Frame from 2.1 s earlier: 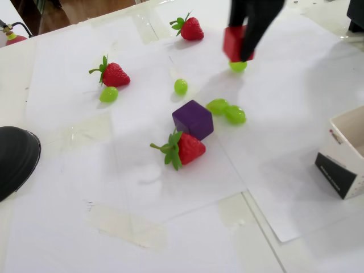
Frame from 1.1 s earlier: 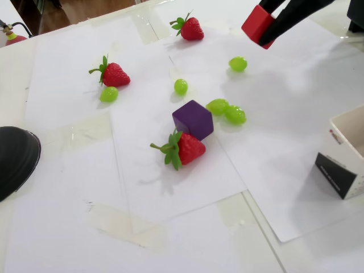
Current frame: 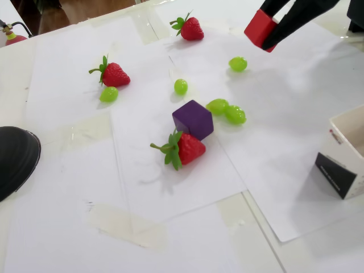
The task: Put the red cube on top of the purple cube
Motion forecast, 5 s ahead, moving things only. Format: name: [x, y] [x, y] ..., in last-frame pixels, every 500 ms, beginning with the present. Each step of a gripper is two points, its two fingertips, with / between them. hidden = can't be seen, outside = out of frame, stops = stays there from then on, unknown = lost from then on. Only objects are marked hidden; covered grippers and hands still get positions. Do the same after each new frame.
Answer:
red cube: [263, 31] hidden hidden hidden [191, 18] [190, 72] [190, 91] [191, 98] [190, 99] stops
black robot gripper: [257, 23]/[264, 49] outside outside outside [176, 9]/[212, 37] [176, 65]/[209, 90] [177, 84]/[208, 108] [176, 91]/[209, 114] [171, 89]/[211, 116] [166, 87]/[213, 119] [166, 73]/[220, 111]

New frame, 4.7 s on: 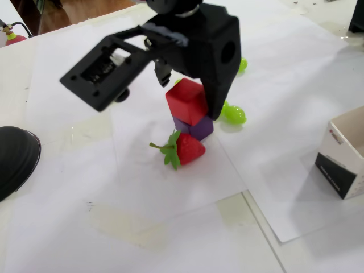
red cube: [188, 101] [188, 101] [188, 101] [188, 101] [188, 101] [192, 62] [196, 23] [240, 58] [274, 87] stops
purple cube: [193, 121] [193, 121] [193, 121] [193, 121] [193, 121] [184, 91] [175, 61] stops
green grape: [238, 64] [238, 64] [238, 64] [238, 64] [238, 64] [238, 64] [238, 64] [234, 60] [230, 57] stops
black robot gripper: [164, 86]/[214, 119] [153, 46]/[211, 87] outside outside outside outside outside outside outside outside outside

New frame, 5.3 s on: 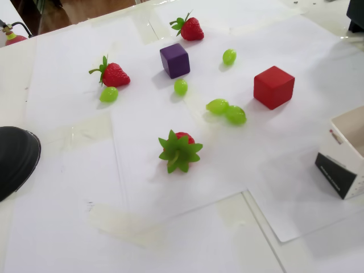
red cube: [274, 87] [274, 87] [274, 87] [274, 87] [274, 87] [275, 88] [249, 60] [224, 33] [198, 5] [181, 25] [170, 37]
black robot gripper: outside outside [286, 55]/[300, 65] [258, 70]/[291, 89] [249, 77]/[290, 105] [259, 80]/[290, 105] [236, 53]/[263, 75] [213, 27]/[235, 45] [190, 0]/[208, 14] [173, 19]/[189, 36] [161, 30]/[180, 50]

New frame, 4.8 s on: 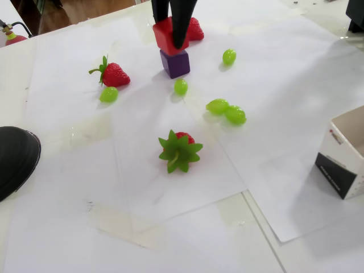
black robot gripper: [162, 30]/[178, 48] [159, 29]/[182, 52] [155, 28]/[185, 56] [153, 27]/[188, 59] outside outside [271, 5]/[274, 7] [272, 20]/[274, 24] [265, 27]/[267, 33] [268, 32]/[270, 38] [269, 33]/[271, 39]

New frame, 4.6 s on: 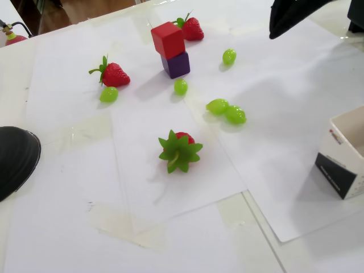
black robot gripper: [270, 33]/[271, 39] [270, 33]/[271, 39] [272, 34]/[274, 39] [280, 38]/[282, 43] [286, 40]/[288, 46] [293, 36]/[296, 41] [298, 32]/[301, 37] [295, 30]/[297, 35] [290, 28]/[292, 33] outside outside

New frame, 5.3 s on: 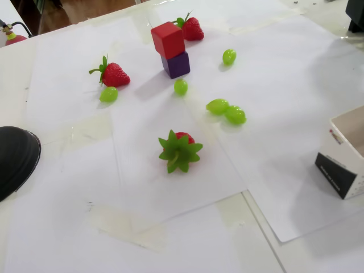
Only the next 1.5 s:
black robot gripper: outside outside [265, 12]/[267, 17] [274, 22]/[276, 27]

